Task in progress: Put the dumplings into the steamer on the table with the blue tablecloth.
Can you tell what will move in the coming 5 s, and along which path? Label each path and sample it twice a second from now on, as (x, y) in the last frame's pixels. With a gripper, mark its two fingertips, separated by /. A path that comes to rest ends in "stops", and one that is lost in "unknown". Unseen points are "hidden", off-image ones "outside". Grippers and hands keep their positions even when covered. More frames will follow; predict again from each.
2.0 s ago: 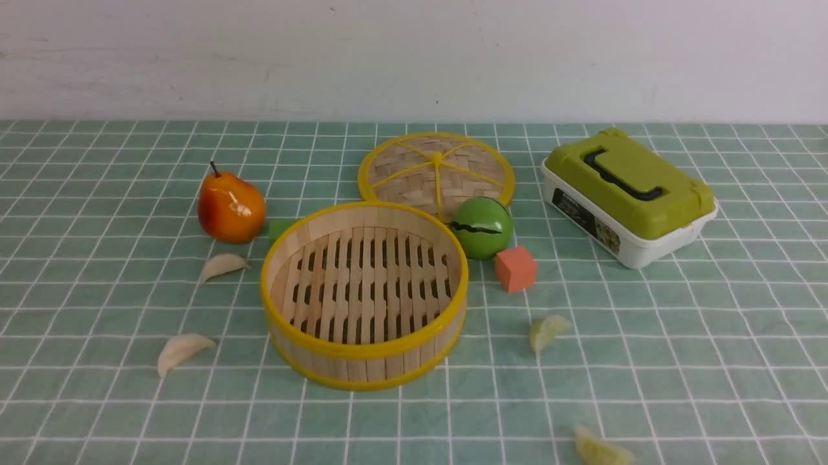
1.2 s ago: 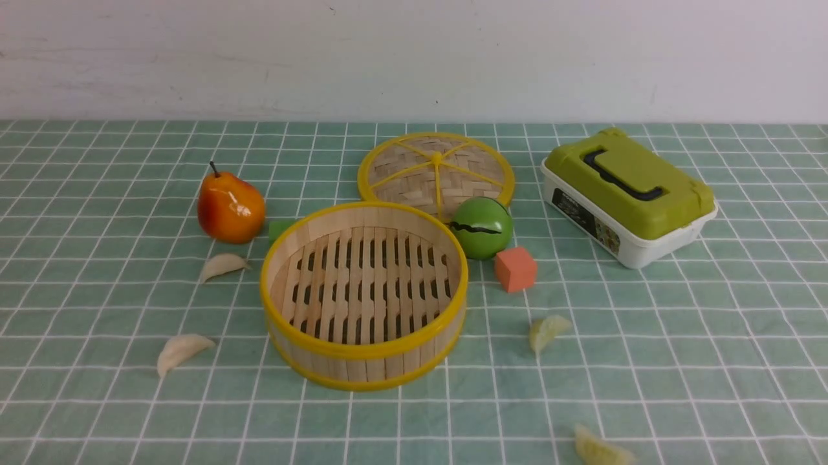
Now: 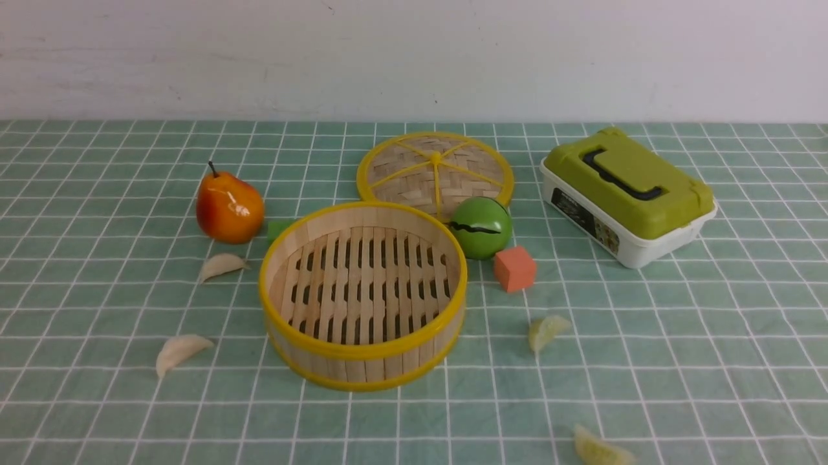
white dumpling: (182, 351) (182, 351) (182, 351) (182, 351) (263, 259) (317, 233) (340, 267) stops
white dumpling: (222, 266) (222, 266) (222, 266) (222, 266) (222, 266) (222, 266) (222, 266) (222, 266) (236, 264) (305, 255) (374, 245)
robot's left gripper: outside outside (120, 303)/(143, 301) (172, 336)/(206, 354) (208, 238)/(228, 238) (331, 250)/(349, 252) (292, 207)/(337, 216) (207, 241)/(241, 253) (221, 256)/(247, 271) (201, 251)/(222, 258) (368, 241)/(391, 242)
robot's right gripper: outside outside outside outside (719, 461)/(723, 458) (715, 457)/(720, 455) (715, 463)/(720, 460) outside/(720, 461) outside/(722, 460) outside/(723, 460) (711, 458)/(722, 451)

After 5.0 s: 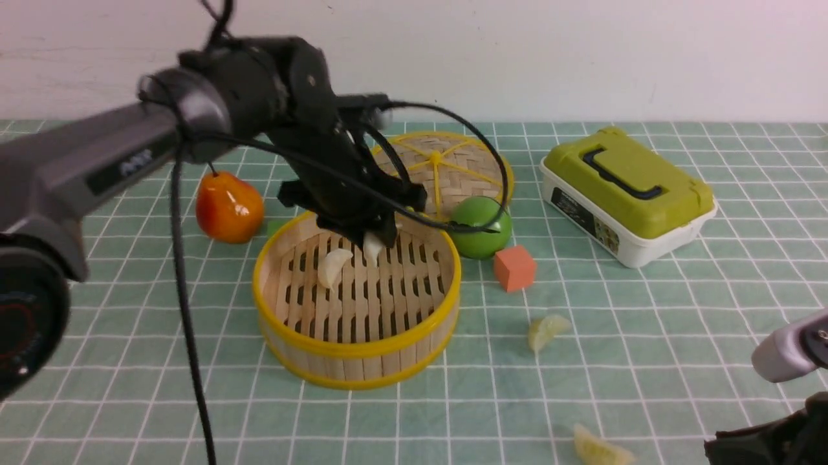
white dumpling: (374, 245) (388, 273) (392, 271) (392, 271) (392, 271) hidden hidden (392, 271) hidden hidden hidden
pale green dumpling: (600, 448) (600, 448) (600, 448) (600, 448) (516, 362) (344, 303) (340, 320) stops
robot's left gripper: (368, 241)/(391, 242) (374, 265)/(408, 269) (311, 128)/(337, 133) (123, 201)/(125, 202) outside outside outside outside outside stops
robot's right gripper: (711, 458)/(722, 451) (706, 464)/(719, 458) (652, 448)/(683, 430) (586, 462)/(606, 432) (484, 359)/(502, 351) (322, 311)/(341, 306) (337, 267)/(382, 263) (520, 303)/(565, 305) (531, 326)/(555, 327) (459, 238)/(480, 236) (369, 312)/(395, 308)

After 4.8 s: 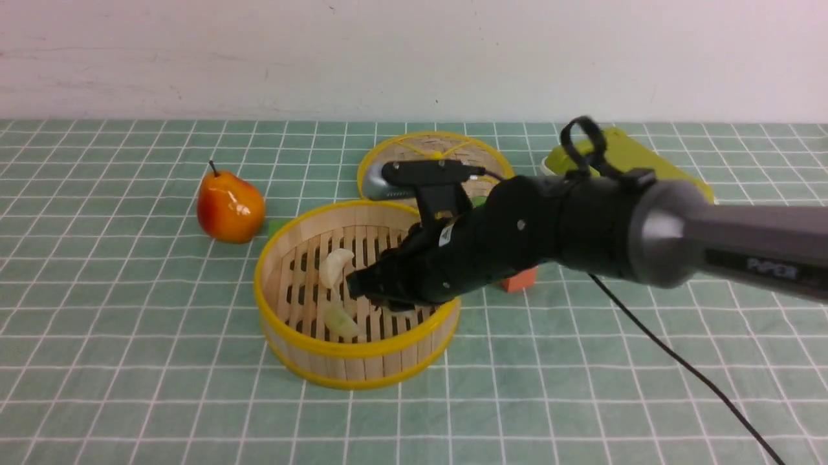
robot's right gripper: (372, 289)/(391, 285) (380, 235)/(419, 228) (688, 174)/(688, 174) (749, 405)/(749, 405) outside outside outside stops

